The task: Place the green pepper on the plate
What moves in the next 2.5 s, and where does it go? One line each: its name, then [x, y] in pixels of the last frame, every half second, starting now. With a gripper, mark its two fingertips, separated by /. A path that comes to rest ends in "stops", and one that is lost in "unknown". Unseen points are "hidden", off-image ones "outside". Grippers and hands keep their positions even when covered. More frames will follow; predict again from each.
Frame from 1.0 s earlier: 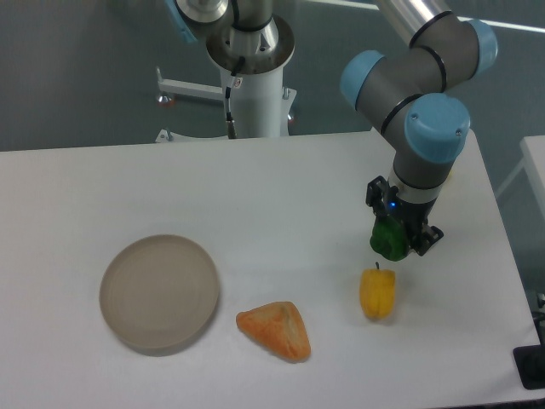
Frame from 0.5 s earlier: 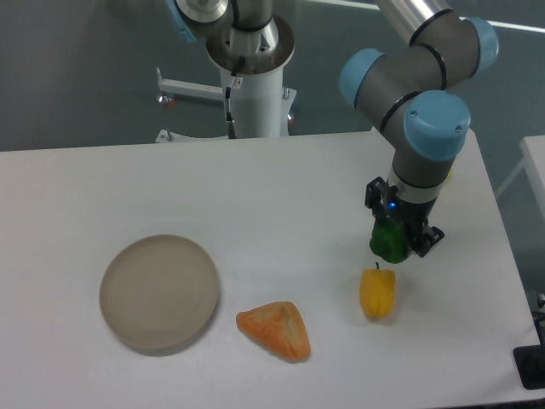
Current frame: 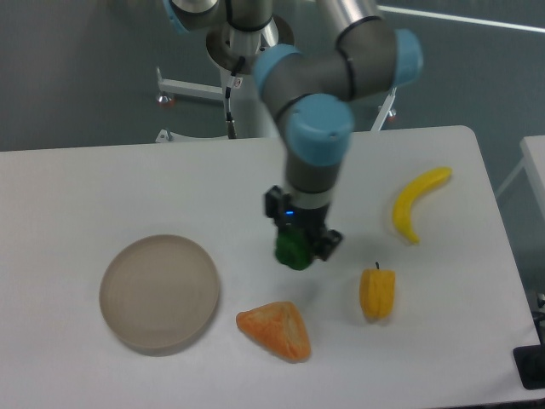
green pepper: [295, 248] [193, 250] [163, 274] [158, 281] [160, 283] [162, 285]
gripper: [309, 252]/[296, 241] [211, 254]/[195, 241] [163, 284]/[140, 266] [170, 289]/[133, 261] [237, 287]/[199, 258] [338, 245]/[303, 210]

